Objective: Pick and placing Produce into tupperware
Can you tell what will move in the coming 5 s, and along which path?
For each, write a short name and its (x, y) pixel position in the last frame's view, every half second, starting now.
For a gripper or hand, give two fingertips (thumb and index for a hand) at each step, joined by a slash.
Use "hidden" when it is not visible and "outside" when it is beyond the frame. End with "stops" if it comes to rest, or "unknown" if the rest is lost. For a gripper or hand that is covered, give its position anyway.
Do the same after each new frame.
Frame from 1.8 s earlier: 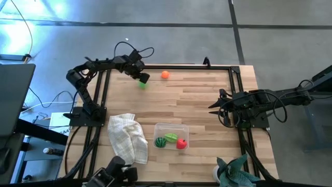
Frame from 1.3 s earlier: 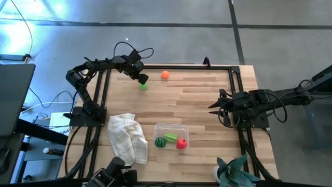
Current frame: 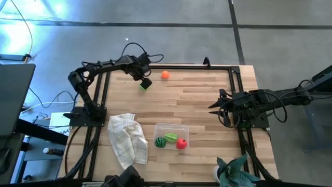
green toy pear: (144, 86) (144, 86) (144, 86) (144, 86) (144, 87) (144, 87) (144, 87) (148, 83) (159, 73) (170, 81) (177, 108)
robot's left gripper: (141, 78)/(146, 84) (141, 81)/(147, 87) (143, 81)/(149, 87) (143, 84)/(149, 89) (144, 84)/(148, 88) (144, 84)/(148, 89) (144, 84)/(148, 89) (147, 83)/(150, 88) (158, 69)/(160, 75) (176, 75)/(174, 84) (181, 107)/(175, 116)

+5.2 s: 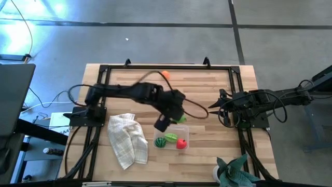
green toy pear: (180, 118) (182, 128) (181, 132) (180, 132) (178, 131) (177, 130) (175, 130) stops
clear plastic container: (172, 136) (172, 136) (172, 136) (171, 135) (171, 133) (170, 131) (169, 131) stops
striped toy watermelon: (161, 142) (161, 142) (161, 142) (160, 141) (160, 139) (159, 137) (158, 137) stops
light green toy starfruit: (171, 138) (171, 138) (171, 138) (171, 137) (169, 134) (167, 131) (166, 131) stops
red toy apple: (181, 144) (181, 144) (181, 144) (181, 143) (180, 140) (180, 138) (178, 138) (177, 138) stops
robot's left gripper: (183, 115)/(177, 123) (184, 127)/(178, 134) (184, 132)/(178, 139) (181, 133)/(175, 139) (179, 127)/(174, 134) (178, 127)/(173, 133) (178, 129)/(173, 135) (178, 129)/(172, 135) (176, 128)/(169, 137) (179, 126)/(172, 134) (172, 109)/(166, 118)

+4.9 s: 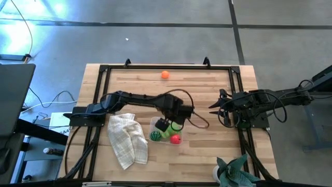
robot's left gripper: (173, 112)/(167, 121) (170, 95)/(166, 103) (167, 72)/(168, 79) (167, 69)/(167, 76) (166, 74)/(165, 80) (165, 71)/(163, 78) (167, 70)/(164, 77) (166, 72)/(163, 78) stops

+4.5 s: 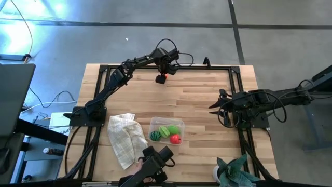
small toy orange: (164, 75) (164, 75) (164, 76) (165, 78) (168, 92) hidden hidden (178, 75) stops
human hand: (153, 179)/(141, 159) (151, 181)/(141, 162) (150, 183)/(140, 164) (151, 186)/(142, 171) outside outside outside outside outside outside outside
robot's left gripper: (166, 73)/(164, 79) (165, 74)/(163, 80) (164, 75)/(162, 81) (167, 78)/(164, 84) (171, 90)/(167, 96) (172, 117)/(166, 123) (173, 111)/(170, 115) (177, 103)/(175, 107) (178, 101)/(176, 104) (180, 85)/(179, 89) (174, 71)/(173, 75)

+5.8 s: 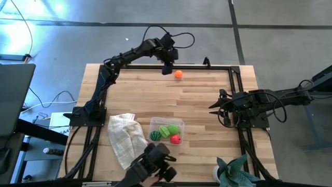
human hand: (158, 178)/(147, 166) (163, 179)/(151, 167) (169, 180)/(156, 168) (172, 179)/(159, 168) (173, 178)/(159, 166) (173, 178)/(160, 166) (173, 176)/(159, 166) (173, 173)/(158, 166) (174, 174)/(159, 167) (176, 177)/(163, 166) (174, 179)/(161, 166)
robot's left gripper: (174, 63)/(174, 66) (182, 69)/(183, 72) (178, 72)/(180, 75) (177, 76)/(179, 79) (178, 74)/(180, 76) (179, 73)/(181, 76) (177, 70)/(181, 77) (176, 68)/(180, 75) (176, 69)/(181, 76) (179, 72)/(183, 77) (187, 72)/(188, 76)

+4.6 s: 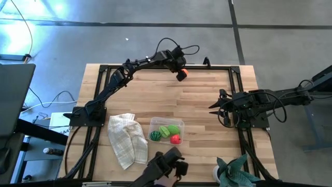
robot's left gripper: (181, 71)/(184, 76) (187, 71)/(188, 74) (191, 76)/(190, 77) (198, 79)/(196, 80) (199, 70)/(199, 70) (183, 61)/(183, 61) (174, 60)/(174, 60) (138, 57)/(138, 57) (174, 28)/(174, 28) (162, 67)/(162, 67) (154, 79)/(154, 79)

